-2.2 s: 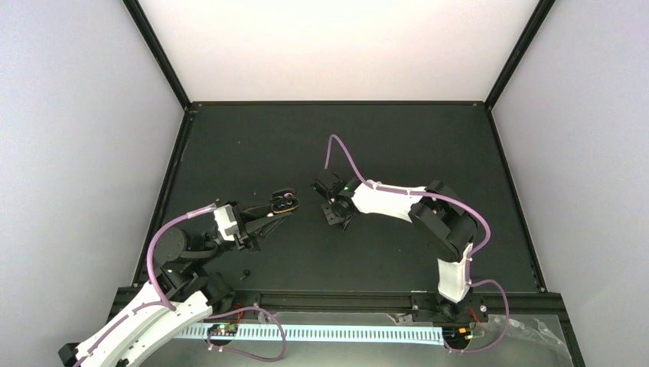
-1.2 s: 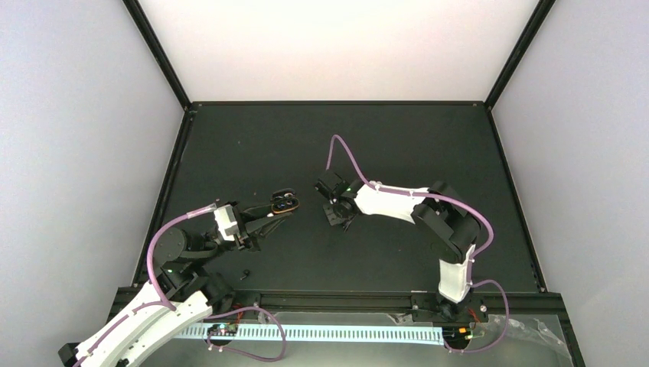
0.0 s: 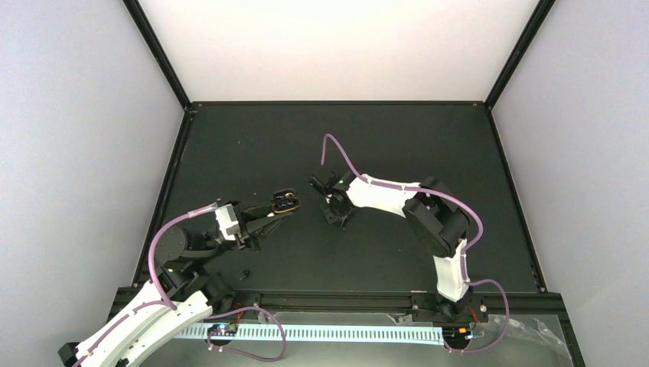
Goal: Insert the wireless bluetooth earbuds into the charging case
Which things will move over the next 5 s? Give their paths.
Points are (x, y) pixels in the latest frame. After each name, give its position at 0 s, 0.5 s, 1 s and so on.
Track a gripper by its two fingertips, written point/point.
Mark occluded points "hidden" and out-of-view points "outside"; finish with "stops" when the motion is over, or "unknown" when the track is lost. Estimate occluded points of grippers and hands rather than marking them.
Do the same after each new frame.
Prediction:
black charging case: (286, 201) (284, 202) (284, 202) (284, 201) (292, 189) (316, 167) (333, 159) (336, 162) stops
black earbud: hidden hidden hidden hidden hidden (370, 154) (362, 159) (341, 166) (332, 168) stops
left gripper: (286, 203)/(292, 213) (284, 204)/(291, 214) (284, 204)/(291, 214) (284, 203)/(291, 213) (292, 191)/(299, 201) (316, 169)/(322, 179) (332, 162)/(339, 172) (334, 166)/(340, 177) stops
right gripper: (327, 209)/(332, 218) (327, 211)/(330, 216) (327, 211)/(330, 216) (335, 194)/(336, 200) (352, 170)/(351, 176) (372, 150)/(368, 156) (364, 156)/(360, 161) (343, 163)/(339, 169) (334, 164)/(330, 170) stops

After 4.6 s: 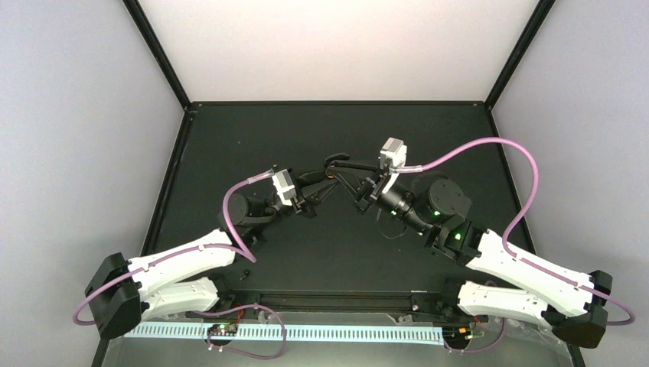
black charging case: (338, 166) (337, 165) (336, 165) (336, 165) (336, 165) (317, 168) (282, 175) (234, 191) (223, 197) stops
black earbud: (331, 167) (331, 166) (331, 166) (331, 166) hidden hidden (277, 179) (229, 195) (218, 202) stops
left gripper: (336, 169)/(341, 181) (335, 169)/(340, 180) (334, 169)/(339, 180) (334, 169)/(339, 180) (334, 169)/(339, 180) (316, 172)/(323, 182) (283, 178)/(292, 187) (234, 194)/(244, 202) (224, 202)/(233, 209) stops
right gripper: (332, 163)/(329, 169) (332, 162)/(329, 168) (332, 162)/(329, 168) (330, 163)/(328, 169) (330, 161)/(327, 170) (348, 166)/(338, 180) (354, 191)/(338, 208) (275, 253)/(270, 265) (245, 263)/(246, 277) (239, 265)/(247, 279) (240, 267)/(246, 278)

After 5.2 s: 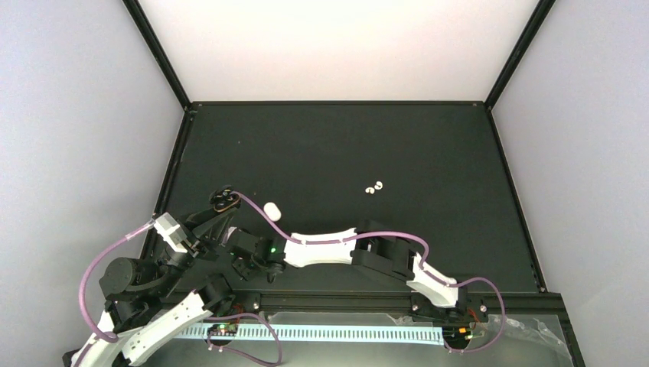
black charging case: (225, 199) (224, 199) (226, 199) (233, 197) (243, 195) (247, 197) (252, 200) stops
black earbud: (220, 203) (219, 203) (221, 203) (228, 201) (238, 199) (243, 201) (247, 204) stops
left gripper: (226, 203)/(235, 210) (226, 203)/(235, 210) (227, 203)/(237, 210) (234, 201)/(243, 208) (244, 198)/(252, 206) (248, 200)/(256, 208) (253, 203)/(261, 211) stops
right gripper: (241, 270)/(246, 277) (242, 271)/(246, 276) (271, 262)/(275, 267) (300, 252)/(304, 257) (306, 247)/(310, 252) (302, 244)/(306, 249) (303, 244)/(308, 250) (303, 242)/(310, 249) (307, 239)/(315, 248) (306, 234)/(311, 243) (306, 235)/(310, 243)

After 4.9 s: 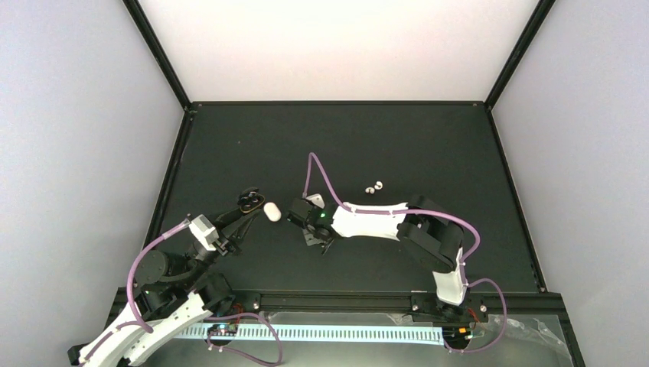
black charging case: (251, 201) (251, 201) (251, 201) (251, 201) (251, 201) (255, 199) (279, 190) (319, 178) (339, 174) stops
black earbud: (246, 205) (246, 205) (246, 205) (246, 205) (246, 205) (250, 203) (275, 194) (314, 181) (334, 177) stops
black earbud: hidden hidden hidden hidden hidden hidden hidden (376, 157) (359, 163) (349, 167) (349, 167)
left gripper: (253, 204)/(262, 211) (253, 204)/(262, 211) (253, 204)/(262, 211) (253, 204)/(262, 211) (253, 204)/(262, 211) (256, 202)/(265, 210) (280, 193)/(289, 201) (319, 181)/(327, 189) (339, 177)/(345, 186) stops
right gripper: (306, 235)/(310, 243) (304, 235)/(308, 243) (305, 236)/(308, 243) (307, 237)/(309, 243) (312, 238)/(314, 244) (322, 229)/(324, 235) (342, 197)/(342, 203) (378, 155)/(374, 160) (362, 160)/(358, 166) (352, 163)/(348, 169) (352, 163)/(348, 169)

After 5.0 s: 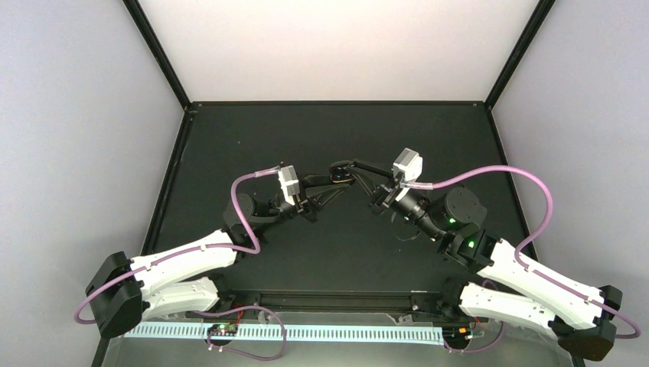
black charging case: (343, 172) (342, 172) (342, 172) (342, 172) (342, 170) (342, 169) (340, 175) (332, 208) (329, 221) (330, 211) (331, 200)
black earbud: (338, 175) (337, 175) (337, 175) (337, 175) (337, 173) (337, 172) (335, 178) (326, 211) (322, 224) hidden hidden
black earbud: (349, 167) (349, 167) (349, 167) (347, 169) (346, 170) (347, 170) (346, 177) (338, 211) (335, 226) hidden hidden
left gripper: (343, 176)/(349, 186) (342, 176)/(348, 186) (342, 176)/(348, 186) (342, 176)/(348, 186) (342, 175)/(348, 184) (342, 174)/(348, 183) (340, 178)/(346, 189) (333, 208)/(336, 222) (329, 221)/(331, 234) (331, 210)/(333, 222) (332, 199)/(336, 210)
right gripper: (352, 163)/(348, 169) (352, 163)/(348, 169) (352, 163)/(348, 169) (350, 165)/(346, 170) (351, 164)/(345, 173) (363, 155)/(349, 176) (391, 148)/(367, 174) (386, 169)/(362, 193) (365, 184)/(345, 209) (380, 180)/(357, 200) (394, 176)/(369, 190)

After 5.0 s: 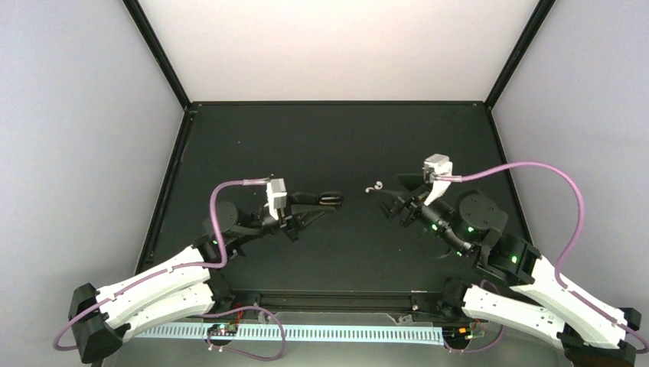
black charging case: (331, 200) (341, 178) (344, 172) (341, 177) stops
white charging case: hidden (272, 211) (272, 211) (272, 211) (272, 211) (272, 211) (272, 211) (284, 217) (291, 225) hidden (287, 225)
left gripper: (333, 199)/(336, 209) (343, 174)/(345, 185) (347, 167)/(347, 177) (344, 169)/(344, 183) (324, 169)/(325, 185) (275, 189)/(278, 203) (280, 189)/(282, 203) (291, 192)/(293, 207) (292, 197)/(292, 215) (261, 194)/(258, 216) (246, 195)/(242, 221)
right gripper: (396, 175)/(370, 190) (391, 203)/(372, 210) (392, 215)/(376, 219) (395, 214)/(380, 217) (396, 213)/(381, 216) (383, 215)/(367, 219) (371, 219)/(355, 225) (370, 219)/(355, 225) (350, 221)/(340, 231) (297, 223)/(298, 241) (269, 217)/(282, 235)

